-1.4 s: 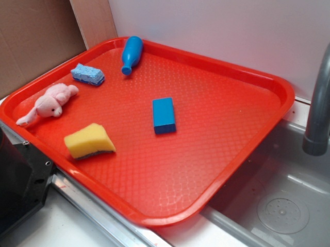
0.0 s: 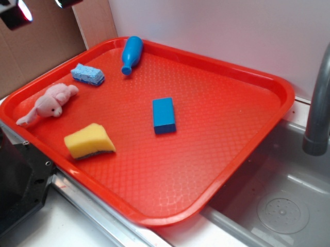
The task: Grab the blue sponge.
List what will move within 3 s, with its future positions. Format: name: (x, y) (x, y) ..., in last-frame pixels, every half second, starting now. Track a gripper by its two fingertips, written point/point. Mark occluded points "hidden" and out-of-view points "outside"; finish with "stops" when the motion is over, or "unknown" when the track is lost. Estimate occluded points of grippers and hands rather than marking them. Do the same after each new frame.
light blue sponge: (88, 75) (88, 75) (88, 75) (92, 74) (95, 72) (81, 34) (75, 13)
robot's right gripper: (27, 20)/(67, 2) (41, 45)/(71, 24) (68, 72)/(94, 53) (82, 79)/(101, 66) (83, 72)/(102, 62) (81, 36)/(104, 29) (89, 13)/(113, 9)

